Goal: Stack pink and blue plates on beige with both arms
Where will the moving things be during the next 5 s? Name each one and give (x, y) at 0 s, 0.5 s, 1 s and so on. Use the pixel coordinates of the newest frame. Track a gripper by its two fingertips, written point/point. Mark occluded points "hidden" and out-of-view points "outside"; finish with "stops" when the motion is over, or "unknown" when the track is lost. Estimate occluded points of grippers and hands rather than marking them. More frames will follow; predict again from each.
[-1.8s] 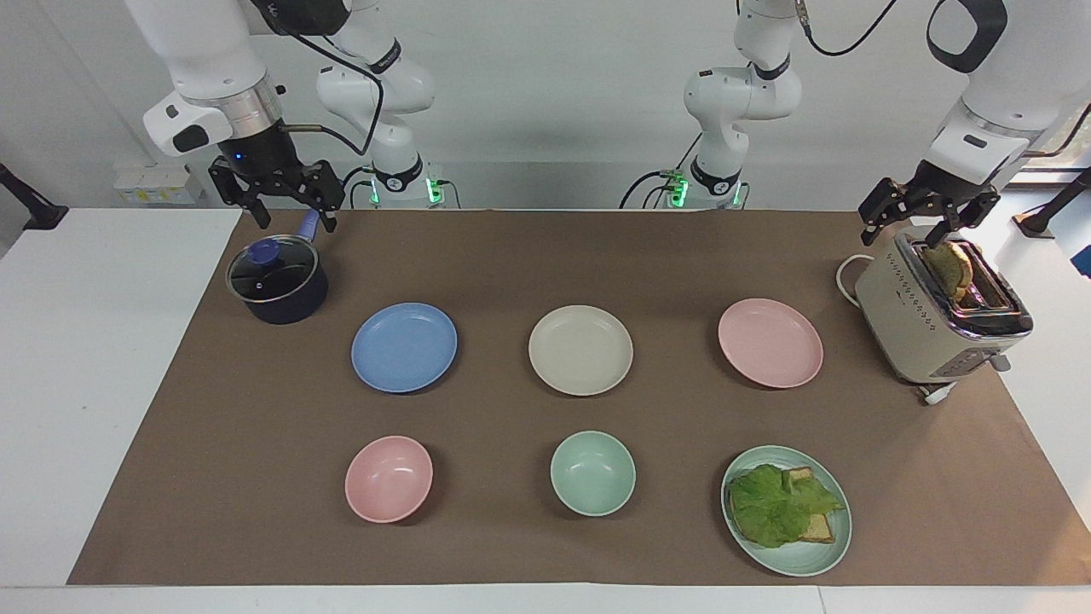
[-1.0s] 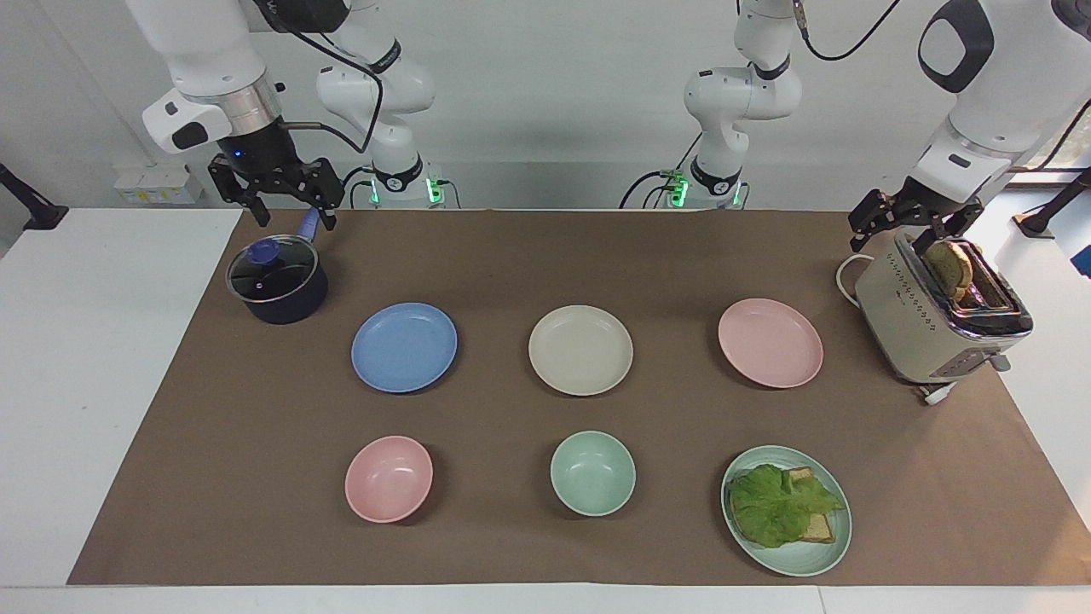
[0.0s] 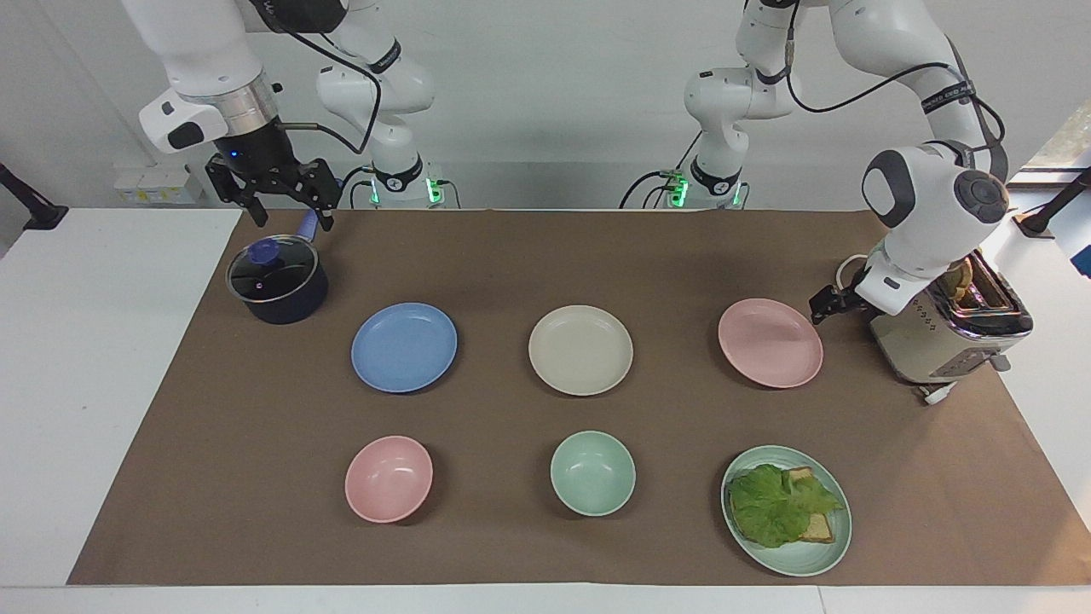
pink plate: (771, 343) (771, 343) (771, 343) (765, 337) (754, 327) (694, 317) (618, 328) (585, 342) stops
robot's left gripper: (818, 320)/(864, 318) (800, 334)/(840, 325) (788, 330)/(820, 316) (798, 324)/(802, 322) (796, 302)/(799, 302) (740, 291)/(742, 290) (644, 301)/(646, 300) (625, 323)/(631, 321) (645, 332)/(681, 318) (767, 319)/(812, 313) (853, 283)/(909, 282)
robot's right gripper: (265, 222)/(326, 226) (265, 222)/(327, 227) (265, 222)/(326, 227) (265, 222)/(326, 227) (265, 222)/(326, 226) (265, 223)/(326, 227) (265, 225)/(326, 230) (263, 232)/(324, 236) (271, 246)/(331, 250) (309, 311)/(360, 313) (321, 344)/(364, 343)

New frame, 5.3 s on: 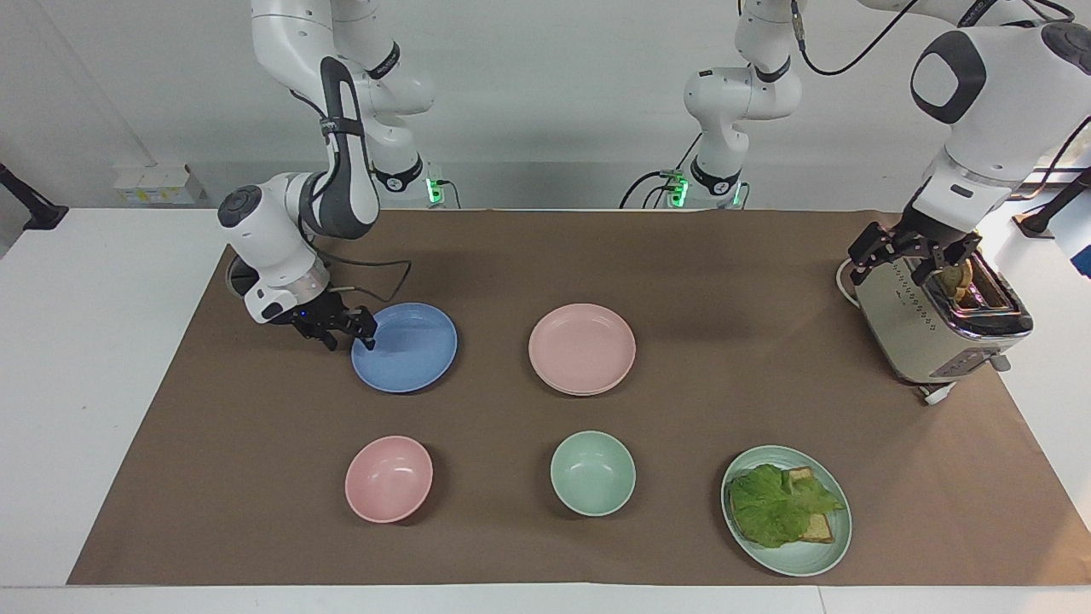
blue plate: (404, 346) (406, 346) (424, 348) (533, 347) (576, 348) stops
robot's right gripper: (335, 348)/(371, 348) (354, 350)/(363, 350) (371, 345)/(373, 345) (483, 340)/(485, 340) (527, 341)/(528, 341) (526, 342)/(535, 342) (509, 335)/(551, 336) (415, 329)/(464, 335) (316, 293)/(365, 304) (259, 226)/(316, 239) (263, 228)/(322, 240)

